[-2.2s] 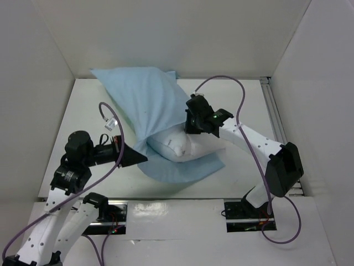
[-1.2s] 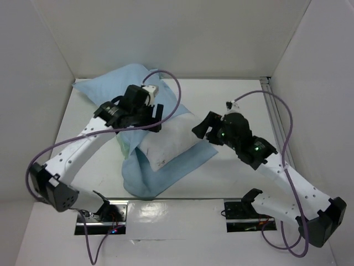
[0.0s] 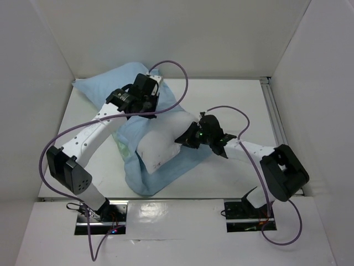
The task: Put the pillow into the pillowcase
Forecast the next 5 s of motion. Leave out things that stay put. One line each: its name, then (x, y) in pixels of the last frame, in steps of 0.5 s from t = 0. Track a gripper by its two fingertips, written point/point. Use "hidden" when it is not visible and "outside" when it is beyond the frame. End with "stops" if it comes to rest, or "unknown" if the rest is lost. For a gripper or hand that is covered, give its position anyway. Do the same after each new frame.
white pillow: (143, 116) (133, 114) (132, 134) (133, 147) (132, 145) (131, 144) (136, 133) (139, 130) (138, 129) (135, 125) (141, 125)
light blue pillowcase: (143, 125) (137, 120) (131, 137) (128, 148) (126, 146) (126, 145) (126, 142) (131, 141) (130, 139) (127, 136) (132, 133)
robot's left gripper: (154, 115)/(154, 115) (177, 103)/(177, 103) (183, 117)/(189, 117) (178, 99)/(196, 102) (180, 111)/(198, 115) (178, 122)/(183, 124) (168, 109)/(168, 109) (163, 109)/(163, 109) (156, 106)/(156, 106) (154, 105)/(154, 105) (155, 112)/(155, 112)
robot's right gripper: (176, 140)/(177, 141) (173, 119)/(173, 119) (179, 130)/(179, 130) (185, 113)/(199, 118) (210, 119)/(222, 125) (206, 128)/(217, 133) (201, 127)/(212, 131) (174, 124)/(182, 124) (167, 133)/(175, 133) (163, 134)/(163, 134) (200, 119)/(200, 119)

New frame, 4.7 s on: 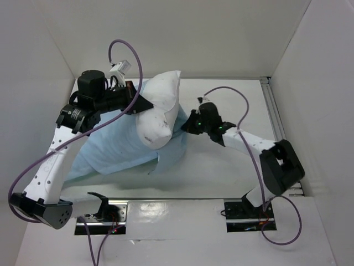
white pillow: (136, 125) (146, 125) (149, 124) (147, 121) (145, 119) (146, 120) (159, 125) (159, 126) (159, 126) (158, 126) (156, 128)
light blue pillowcase: (128, 135) (136, 131) (138, 128) (136, 126) (134, 125) (138, 125) (154, 126) stops
robot's left gripper: (152, 105)/(152, 105) (158, 116)/(158, 116) (170, 112)/(170, 112) (173, 114)/(173, 114) (173, 114)/(173, 114) (172, 119)/(172, 119) (181, 116)/(191, 119) (208, 101)/(221, 110) (213, 110)/(213, 110) (199, 122)/(199, 122) (200, 124)/(200, 124)
robot's right gripper: (183, 127)/(183, 127) (203, 129)/(203, 129) (206, 137)/(208, 138) (206, 130)/(209, 131) (190, 131)/(205, 134) (215, 117)/(215, 117) (220, 119)/(220, 119) (220, 121)/(220, 121) (220, 124)/(220, 124) (221, 119)/(221, 119) (219, 106)/(219, 106)

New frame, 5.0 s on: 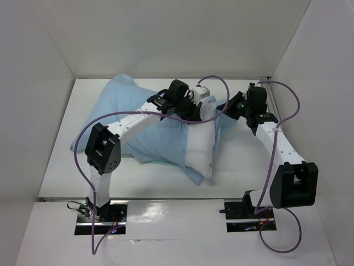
white pillow: (156, 129) (156, 125) (154, 129) (149, 136) (143, 140) (142, 141) (142, 141) (140, 127) (140, 118) (139, 114) (139, 113)
light blue pillowcase: (152, 127) (153, 125) (153, 129) (150, 137) (147, 141) (147, 142) (146, 142) (143, 132) (140, 121) (138, 115) (137, 113)
robot's left gripper: (200, 124)/(200, 124) (201, 126)/(201, 126) (200, 126)/(200, 126) (195, 127)/(199, 128) (187, 137)/(187, 137) (168, 138)/(183, 149) (147, 173)/(164, 183) (170, 165)/(170, 165) (173, 126)/(173, 126) (172, 123)/(172, 123) (173, 121)/(173, 121)
robot's right gripper: (219, 106)/(219, 106) (217, 94)/(217, 94) (218, 109)/(218, 109) (220, 126)/(227, 130) (226, 123)/(235, 128) (213, 130)/(227, 136) (192, 160)/(207, 164) (195, 155)/(209, 159) (195, 130)/(206, 135) (191, 114)/(202, 119) (192, 113)/(192, 113)

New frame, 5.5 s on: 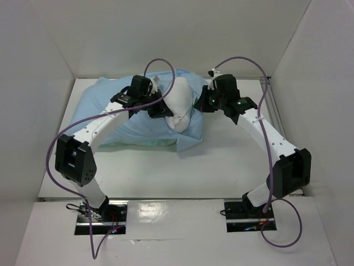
white pillow: (138, 111) (133, 102) (137, 100) (138, 100) (144, 103) (150, 106) (154, 106) (155, 106) (155, 106) (165, 111) (172, 115)
light blue pillowcase: (137, 111) (136, 104) (141, 103) (142, 103) (149, 107) (155, 110) (160, 110) (161, 110) (161, 110) (168, 112) (174, 115)
robot's left gripper: (171, 114)/(171, 114) (174, 119)/(174, 119) (178, 119)/(178, 119) (177, 120)/(177, 120) (175, 118)/(191, 117) (174, 109)/(174, 109) (128, 107)/(139, 102) (107, 114)/(119, 105) (108, 118)/(118, 108) (108, 116)/(118, 107) (87, 132)/(99, 118)
robot's right gripper: (194, 107)/(194, 107) (173, 106)/(173, 106) (173, 113)/(173, 113) (170, 117)/(170, 117) (190, 104)/(190, 104) (191, 112)/(191, 112) (183, 96)/(199, 97) (201, 127)/(218, 129) (184, 153)/(193, 154) (220, 145)/(220, 145) (242, 140)/(242, 140)

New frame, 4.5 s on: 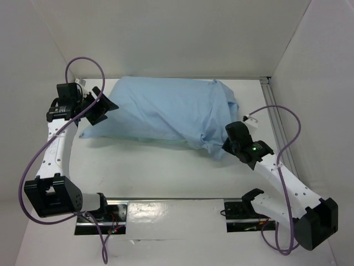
white pillow: (166, 111) (172, 116) (173, 115) (172, 108) (171, 89) (169, 128) (168, 142) stops
light blue pillowcase: (169, 112) (175, 116) (175, 115) (175, 107) (173, 86) (174, 128) (176, 142) stops
robot's left gripper: (107, 116)/(117, 107) (85, 138)/(98, 123) (98, 149)/(107, 135) (101, 108)/(101, 108) (69, 76)/(69, 76) (80, 112)/(80, 99) (88, 105)/(92, 94) (107, 126)/(114, 117) (109, 127)/(116, 119) stops
robot's right gripper: (227, 144)/(227, 144) (242, 138)/(242, 138) (241, 137)/(241, 137) (239, 108)/(239, 108) (264, 73)/(264, 73) (252, 114)/(263, 125) (255, 96)/(261, 100) (225, 115)/(233, 117) (225, 114)/(233, 115) (230, 111)/(240, 112) (236, 103)/(236, 103)

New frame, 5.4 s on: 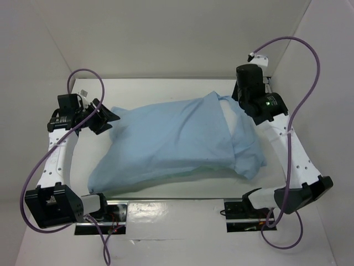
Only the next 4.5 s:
white pillow: (168, 142) (169, 142) (170, 142) (170, 141) (168, 141) (167, 132) (163, 110) stops
light blue pillowcase: (176, 142) (178, 142) (179, 141) (179, 141) (176, 141) (173, 131) (169, 111) stops
robot's left gripper: (112, 126)/(119, 117) (112, 126)/(119, 118) (112, 126)/(119, 118) (112, 126)/(119, 118) (105, 153)/(115, 143) (126, 146)/(126, 146) (112, 109)/(119, 101) (82, 143)/(93, 128) (94, 147)/(101, 132) (101, 131)/(101, 131)
robot's right gripper: (239, 90)/(242, 91) (227, 105)/(236, 106) (237, 98)/(237, 98) (224, 93)/(231, 93) (230, 113)/(251, 119) (217, 135)/(217, 135) (207, 110)/(214, 114) (221, 96)/(238, 104) (230, 126)/(247, 136) (233, 134)/(247, 146)

